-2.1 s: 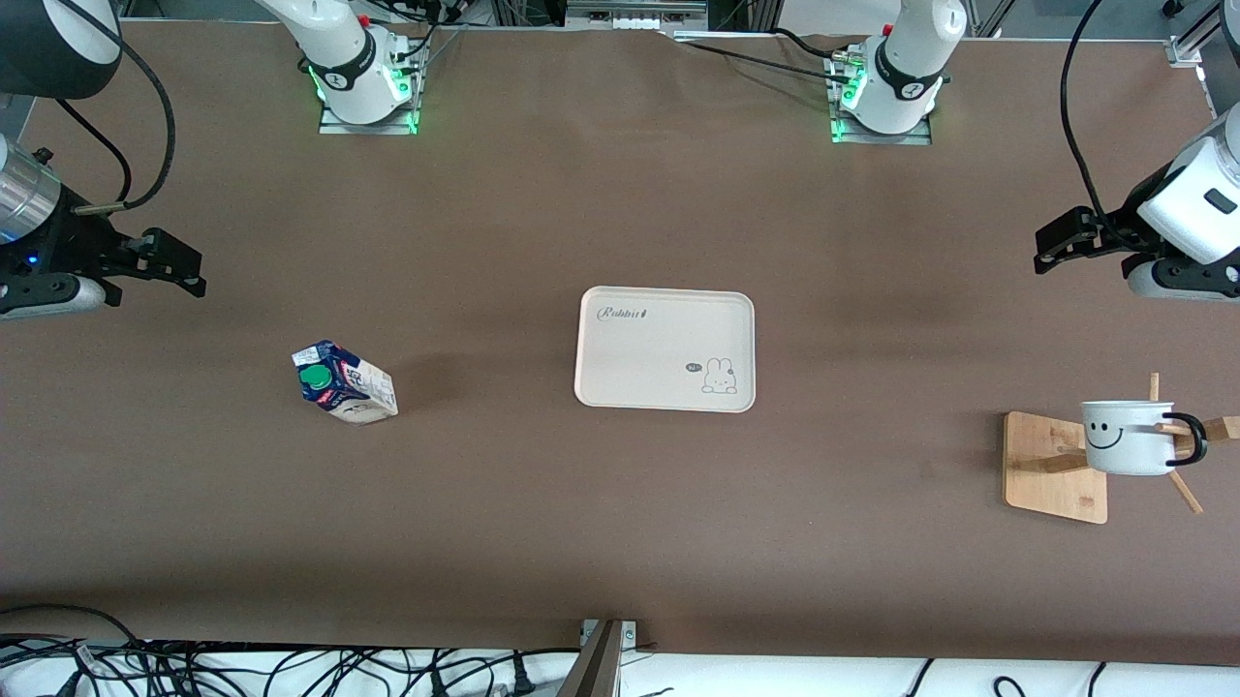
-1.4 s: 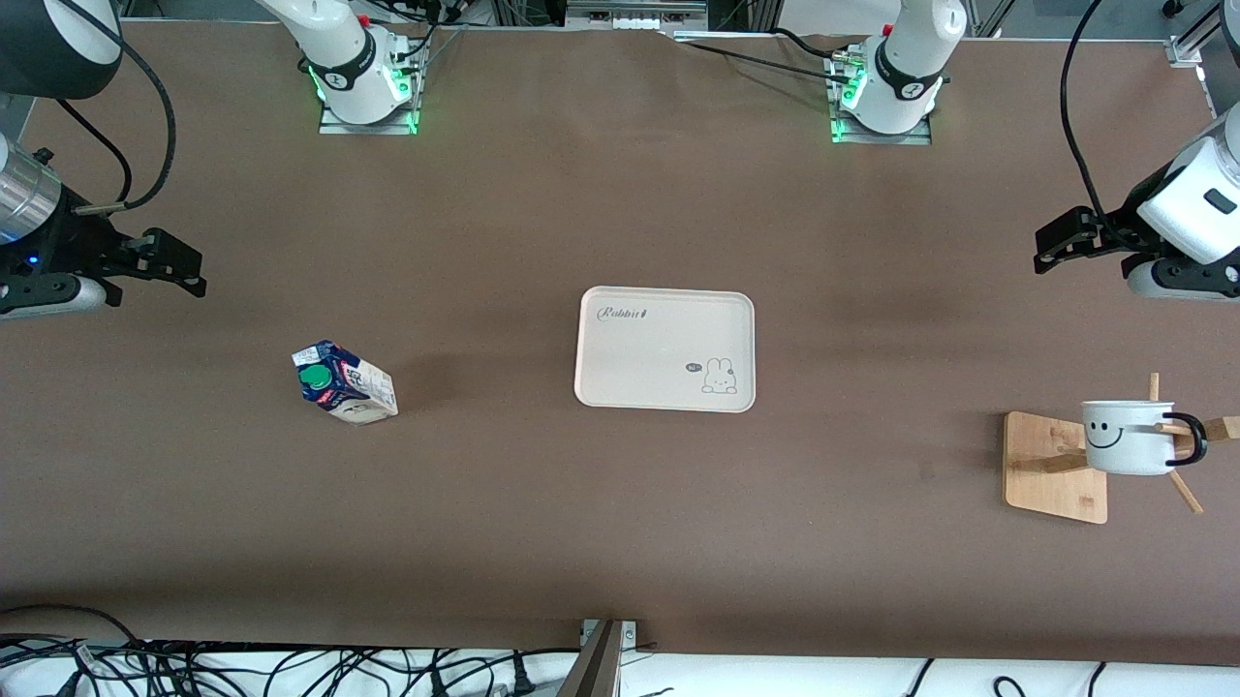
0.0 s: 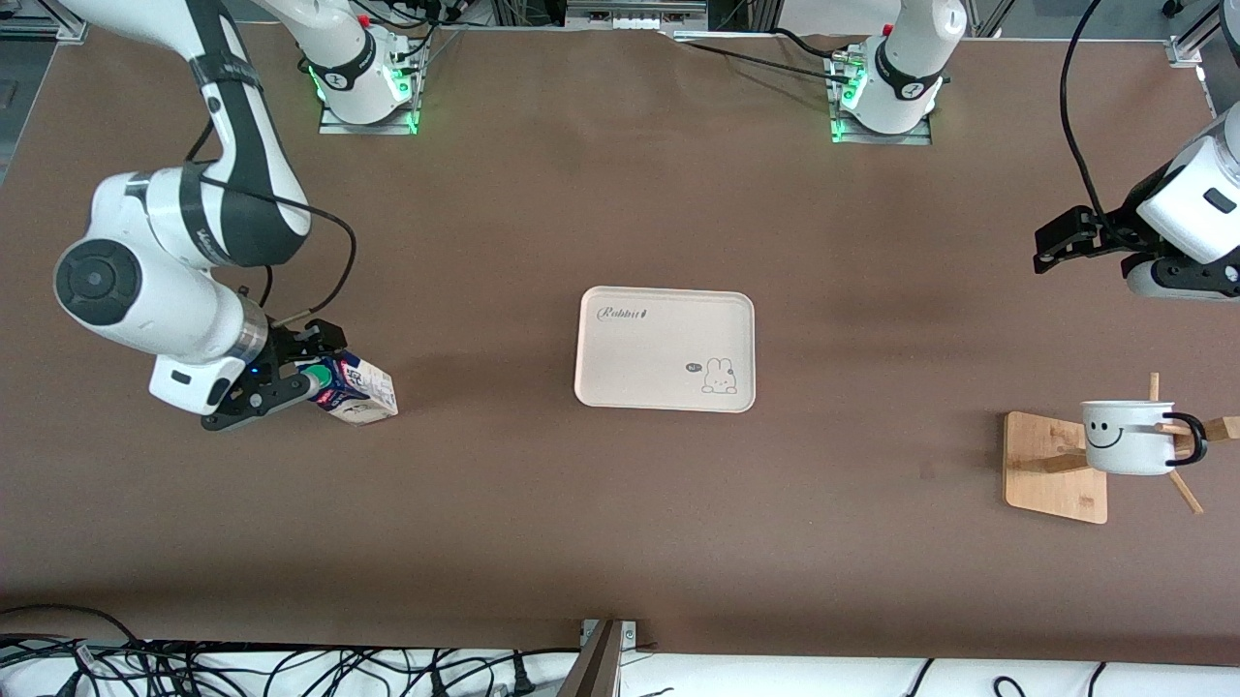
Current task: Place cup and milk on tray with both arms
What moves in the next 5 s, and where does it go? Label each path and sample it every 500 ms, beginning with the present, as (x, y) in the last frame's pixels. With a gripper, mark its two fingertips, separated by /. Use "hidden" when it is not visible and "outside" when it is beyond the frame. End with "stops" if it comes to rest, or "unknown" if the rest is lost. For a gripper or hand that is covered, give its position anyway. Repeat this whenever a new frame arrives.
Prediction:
blue and white milk carton: (345, 383) (345, 383) (346, 384) (348, 385) (408, 373) (500, 353) (592, 333) (605, 331) stops
robot's right gripper: (277, 378)/(336, 354) (287, 379)/(343, 357) (297, 372)/(336, 357) (302, 370)/(333, 360) (328, 360)/(359, 352) (457, 323)/(490, 319) (570, 301)/(602, 299) (587, 304)/(618, 303) (575, 304)/(630, 302) (553, 326)/(617, 326) (414, 338)/(486, 337)

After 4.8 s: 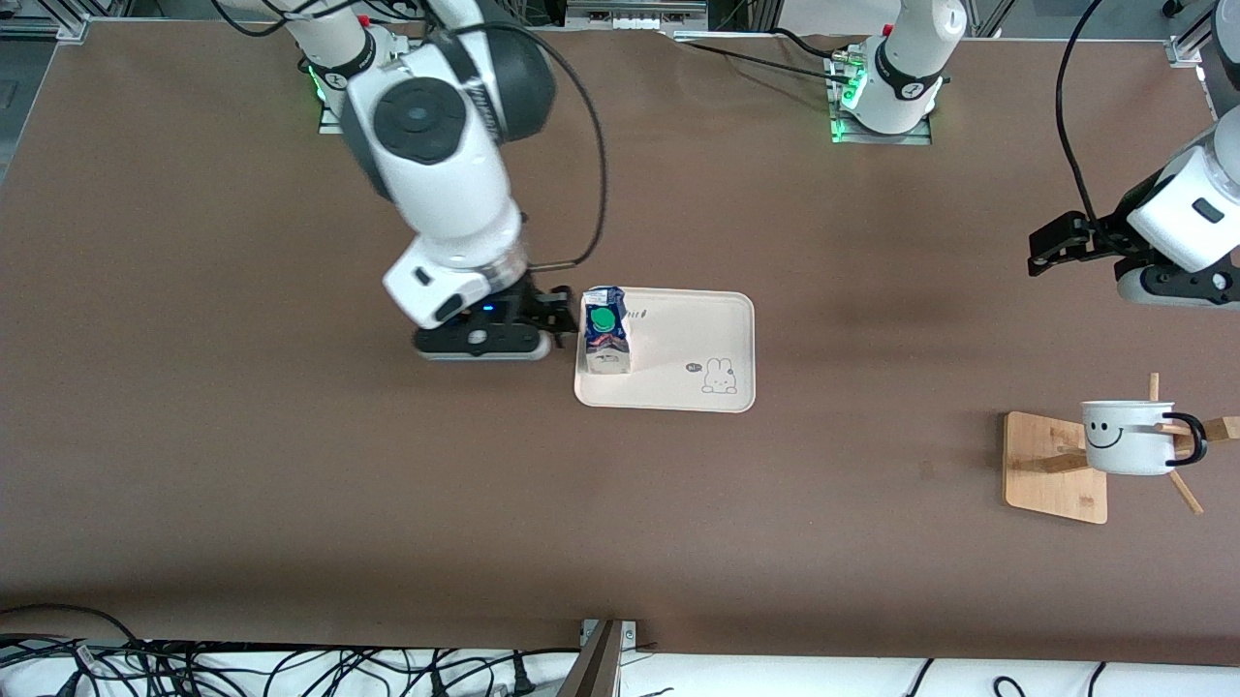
robot's left gripper: (1032, 269)/(1112, 274) (1018, 270)/(1096, 273) (1003, 278)/(1079, 279) (996, 313)/(1069, 310) (990, 344)/(1060, 339) (1045, 342)/(1109, 329) (1060, 383)/(1117, 366) (1070, 414)/(1114, 393) (1075, 438)/(1113, 414) (1085, 447)/(1104, 434) (1089, 445)/(1098, 439)
robot's right gripper: (486, 339)/(556, 339) (296, 322)/(371, 316) (187, 280)/(260, 268) (171, 253)/(244, 238) (162, 255)/(238, 241) (144, 255)/(223, 242) (146, 259)/(225, 248) stops

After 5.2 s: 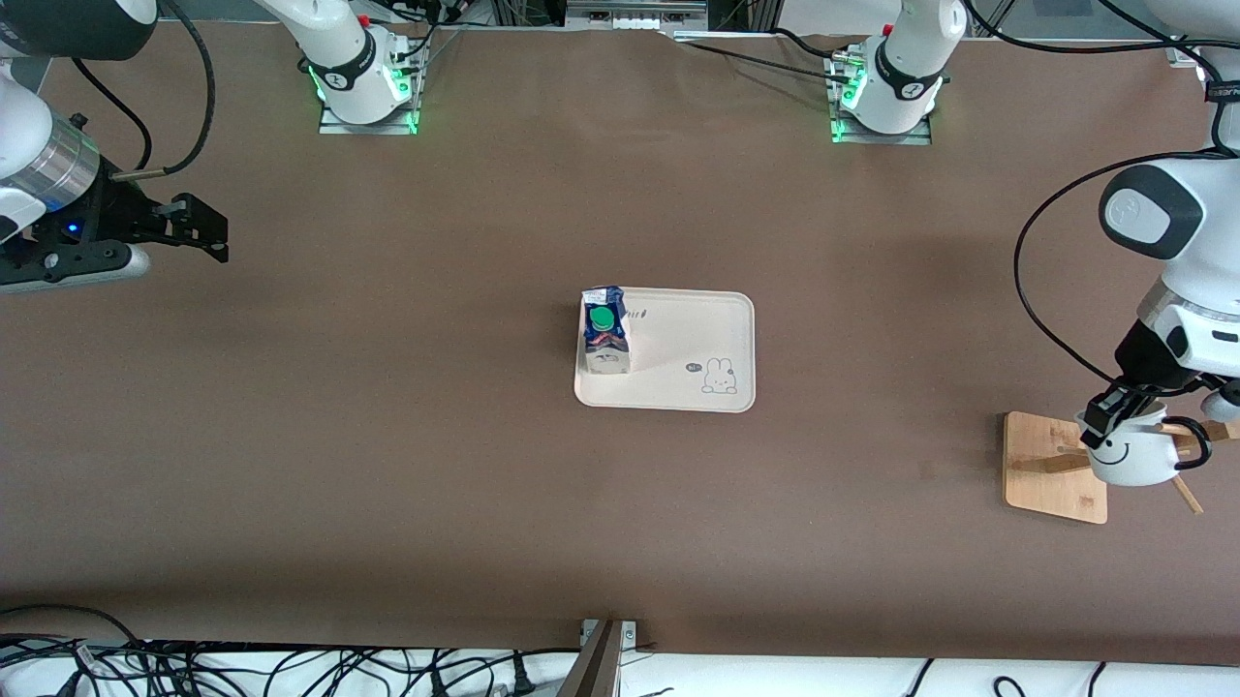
white smiley mug: (1137, 449) (1131, 443) (1117, 434) (1086, 430) (1012, 402) (925, 359) (848, 338) (796, 323) (763, 307) hidden hidden
robot's left gripper: (1089, 445)/(1097, 441) (1089, 441)/(1093, 438) (1070, 421)/(1075, 419) (1041, 417)/(1047, 416) (962, 381)/(969, 381) (891, 326)/(899, 327) (823, 295)/(829, 296) (780, 289)/(786, 291) (729, 273)/(735, 274) (695, 296)/(700, 297) (692, 301)/(698, 301)

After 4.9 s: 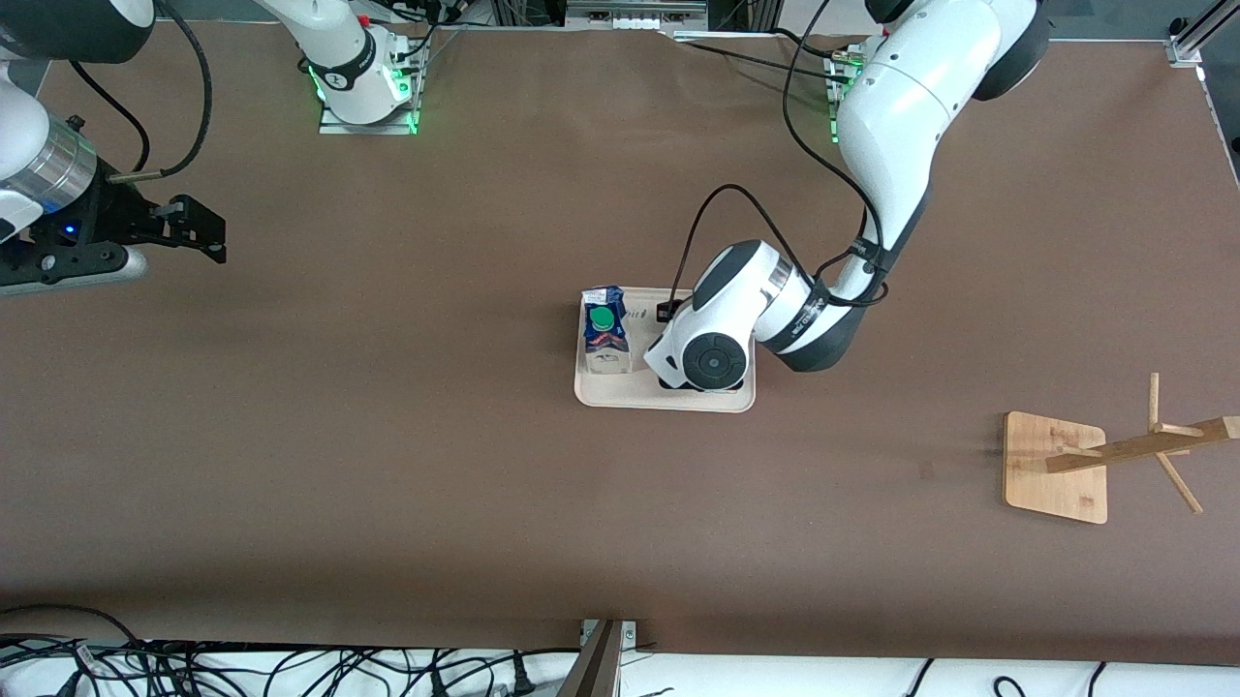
robot's left gripper: (692, 301)/(698, 301) (694, 302)/(699, 302) (695, 306)/(708, 305) (681, 312)/(728, 309) (687, 310)/(742, 306) (729, 301)/(794, 301) (848, 288)/(923, 296) (933, 286)/(1013, 294) (984, 266)/(1065, 271) (1001, 235)/(1080, 237) (999, 236)/(1078, 238)

